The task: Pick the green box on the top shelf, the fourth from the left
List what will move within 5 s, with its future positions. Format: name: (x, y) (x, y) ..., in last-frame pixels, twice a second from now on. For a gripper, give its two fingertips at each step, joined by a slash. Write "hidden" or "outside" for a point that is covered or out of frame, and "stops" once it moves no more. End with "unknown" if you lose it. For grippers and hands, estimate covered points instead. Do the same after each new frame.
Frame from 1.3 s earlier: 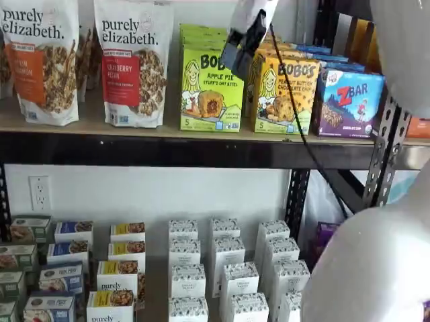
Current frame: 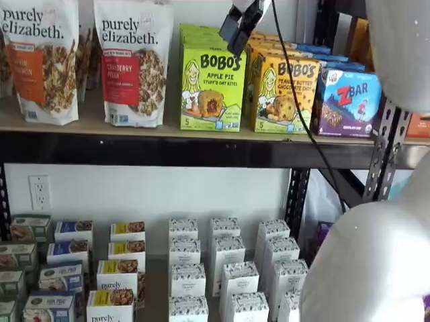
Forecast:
robot gripper: (233, 54)/(224, 37) (232, 53)/(223, 36) (230, 54)/(221, 37) (227, 56)/(220, 40) (226, 63)/(218, 45) (225, 72)/(218, 52) (226, 79)/(219, 59) (225, 83)/(219, 63) (223, 84)/(218, 65) stops

